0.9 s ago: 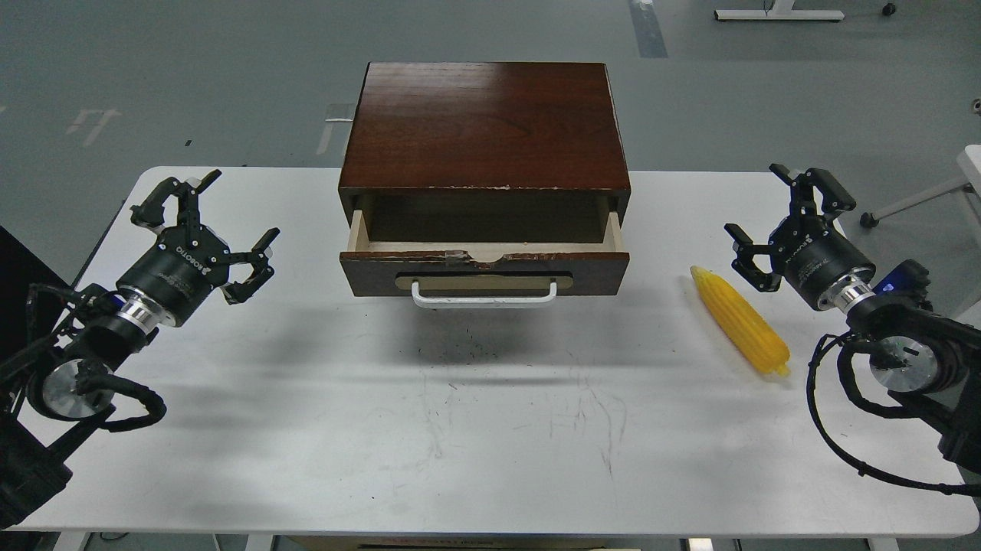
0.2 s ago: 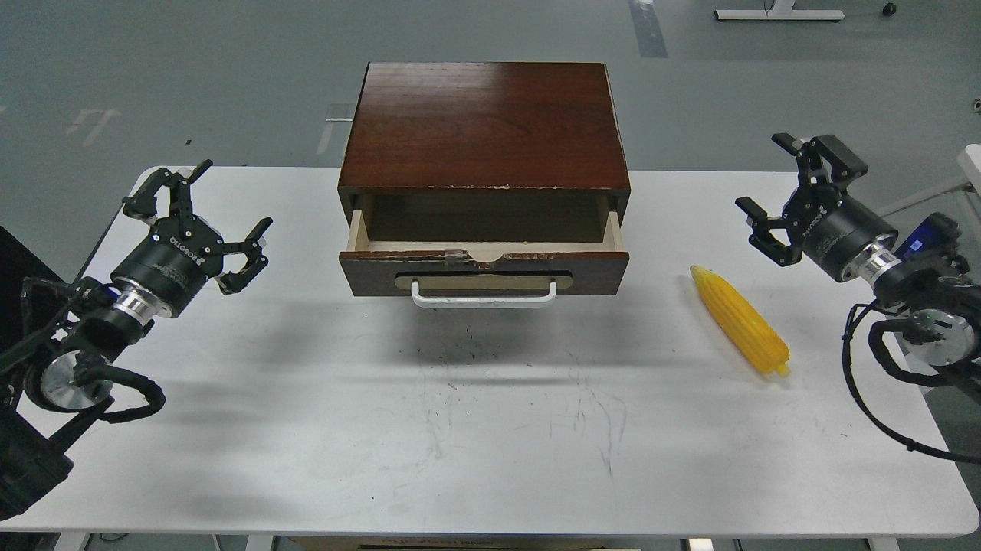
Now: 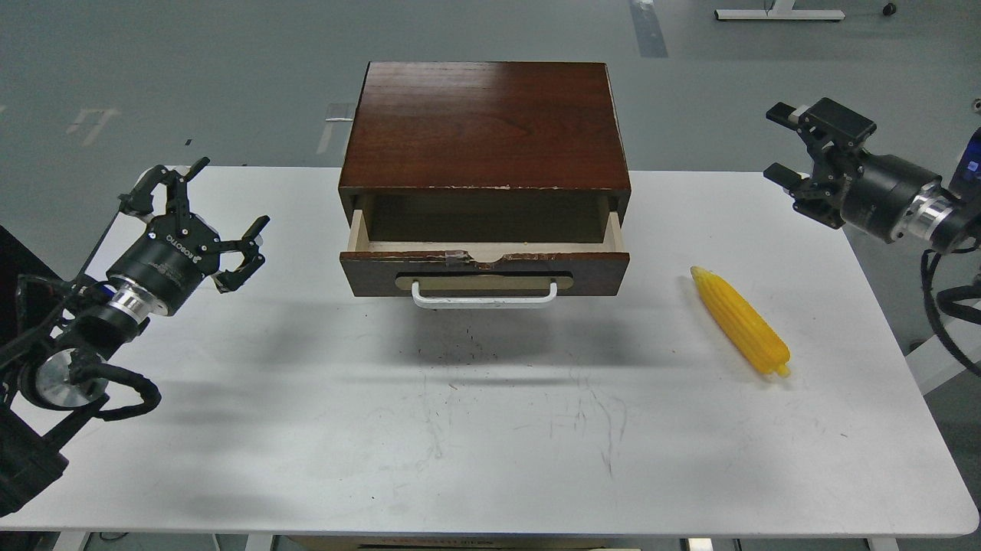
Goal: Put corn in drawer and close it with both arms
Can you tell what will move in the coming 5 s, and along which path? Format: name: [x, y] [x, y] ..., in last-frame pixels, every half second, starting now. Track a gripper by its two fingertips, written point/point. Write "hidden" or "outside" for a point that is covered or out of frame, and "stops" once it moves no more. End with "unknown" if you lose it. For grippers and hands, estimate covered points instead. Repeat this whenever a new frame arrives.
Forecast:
yellow corn cob: [740, 320] [740, 320] [740, 320] [735, 318] [712, 124] [534, 131] [467, 190] [471, 203] [487, 233] [496, 242] [495, 242]
robot's left gripper: [198, 159]/[256, 210] [195, 154]/[254, 206] [194, 152]/[253, 204] [193, 151]/[253, 203] [188, 148]/[248, 201] [176, 137]/[238, 191] [171, 135]/[233, 189] [161, 133]/[223, 187] [127, 97]/[193, 156] [55, 53]/[133, 114] outside/[213, 6]
robot's right gripper: [772, 114]/[761, 172] [762, 269]/[809, 269] [720, 322]/[763, 311] [730, 329]/[731, 329] [720, 137]/[723, 136] [541, 129]/[542, 127] [484, 194]/[484, 191] [497, 237]/[500, 188] [471, 198]/[492, 128] [629, 15]/[663, 41] [773, 147]/[757, 200]

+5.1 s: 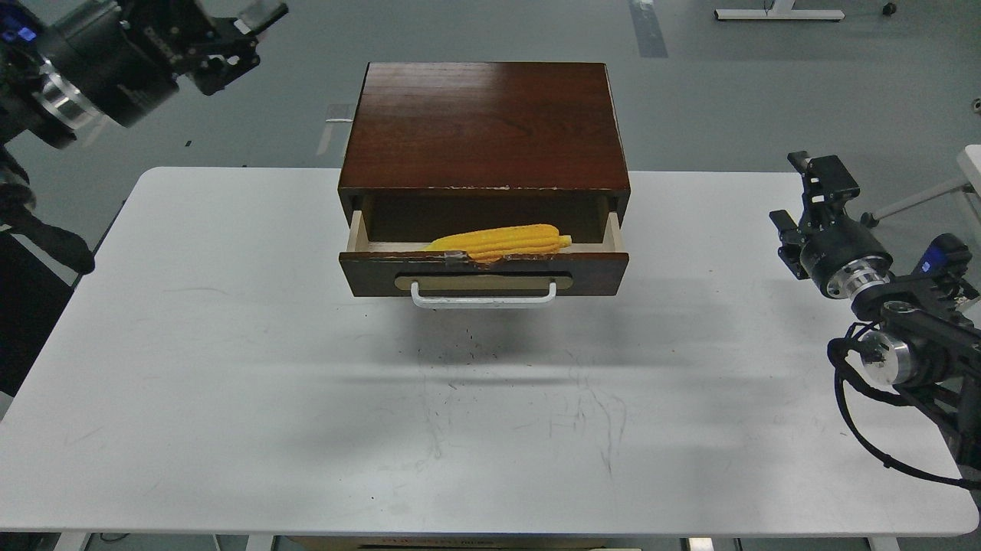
dark wooden drawer with white handle: [484, 249] [484, 249] [484, 249] [484, 249] [484, 247] [482, 239] [481, 230] [482, 216] [483, 204] stops
robot's left gripper: outside [533, 214]/[516, 221] [555, 351]/[555, 351] [517, 361]/[517, 361] [492, 319]/[492, 319] [482, 303]/[482, 303] [474, 276]/[474, 276] [463, 251]/[463, 251] [457, 237]/[457, 237] [472, 240]/[472, 240] [426, 143]/[441, 201]
robot's right gripper: [795, 156]/[776, 210] [806, 187]/[786, 239] [806, 197]/[787, 249] [799, 209]/[781, 260] [796, 219]/[779, 270] [796, 221]/[778, 272] [791, 224]/[774, 275] [790, 229]/[774, 279] [791, 232]/[774, 283] [790, 232]/[774, 283] [783, 230]/[766, 280]

